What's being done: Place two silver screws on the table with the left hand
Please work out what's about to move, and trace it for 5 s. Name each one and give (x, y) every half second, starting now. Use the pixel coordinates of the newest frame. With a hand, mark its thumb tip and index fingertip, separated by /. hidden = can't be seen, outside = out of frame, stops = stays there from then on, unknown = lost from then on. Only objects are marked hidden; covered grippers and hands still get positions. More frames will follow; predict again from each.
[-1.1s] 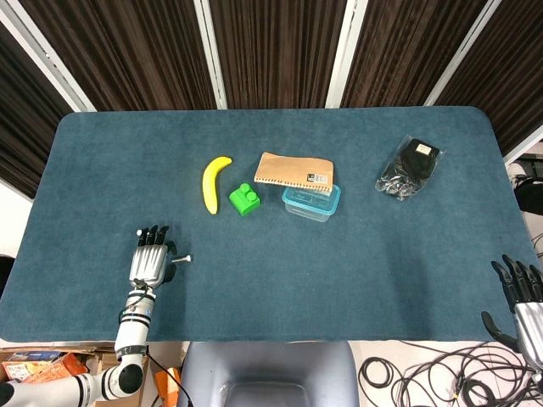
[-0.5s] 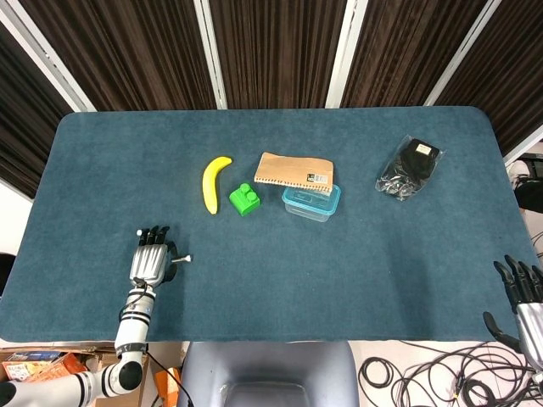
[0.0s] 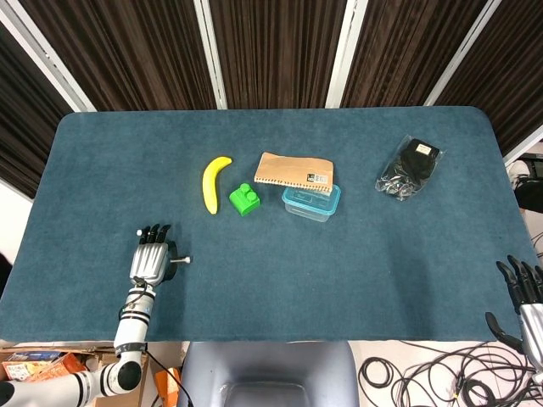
left robot hand: (174, 264)/(175, 257) (175, 261)/(176, 255) (182, 261)/(183, 255) (188, 259)/(190, 254) (180, 250)/(182, 232) (144, 237)/(145, 221) (157, 240)/(157, 229) (155, 238)/(154, 232) (156, 238)/(154, 232) (155, 236)/(154, 230) (148, 233)/(147, 228)

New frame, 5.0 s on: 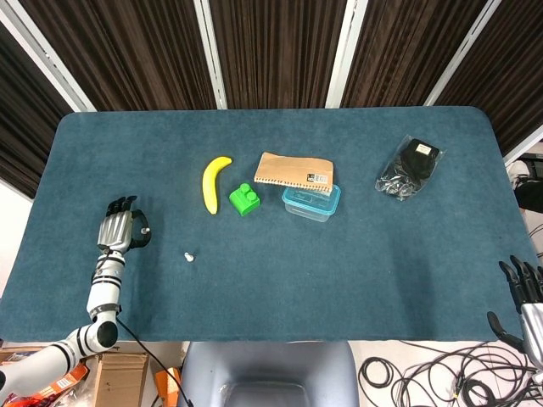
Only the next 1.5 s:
left robot hand: (148, 233)/(147, 228) (144, 231)/(142, 226) (142, 231)/(141, 219) (143, 241)/(138, 198)

